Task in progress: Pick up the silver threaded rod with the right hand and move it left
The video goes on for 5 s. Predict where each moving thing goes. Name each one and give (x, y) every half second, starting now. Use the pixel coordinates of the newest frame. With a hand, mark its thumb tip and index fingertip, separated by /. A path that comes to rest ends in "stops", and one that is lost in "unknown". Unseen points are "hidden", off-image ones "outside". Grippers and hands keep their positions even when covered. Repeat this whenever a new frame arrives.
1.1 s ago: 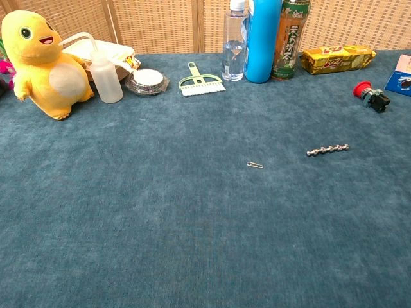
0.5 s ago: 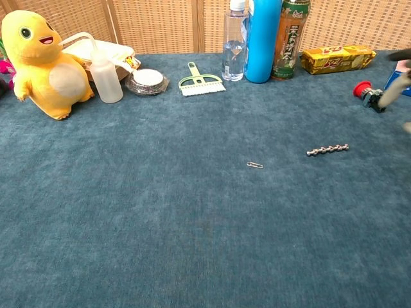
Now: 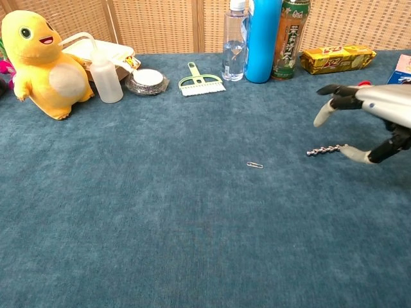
right robot hand: (341, 149)/(316, 124) (327, 154)/(303, 133) (316, 154)/(299, 140) (310, 157)/(294, 144) (308, 164)/(288, 143) (308, 169)/(286, 142) (303, 163)/(291, 150) (302, 157)/(296, 150) (306, 152)/(301, 146) (311, 153)/(306, 148) (316, 155)/(310, 149)

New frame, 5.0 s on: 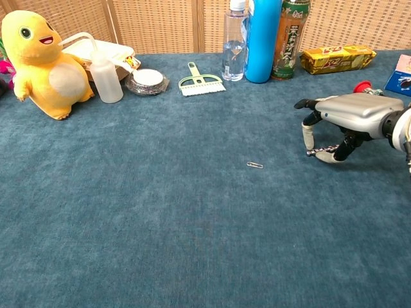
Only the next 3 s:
silver threaded rod: (328, 150) (328, 151) (327, 148) (315, 140) (282, 135) (240, 132) (220, 125)
right robot hand: (316, 155)/(310, 149) (319, 156)/(317, 151) (317, 154)/(315, 149) (305, 147)/(303, 141) (273, 139)/(270, 133) (232, 129)/(230, 123) (212, 119)/(211, 113)

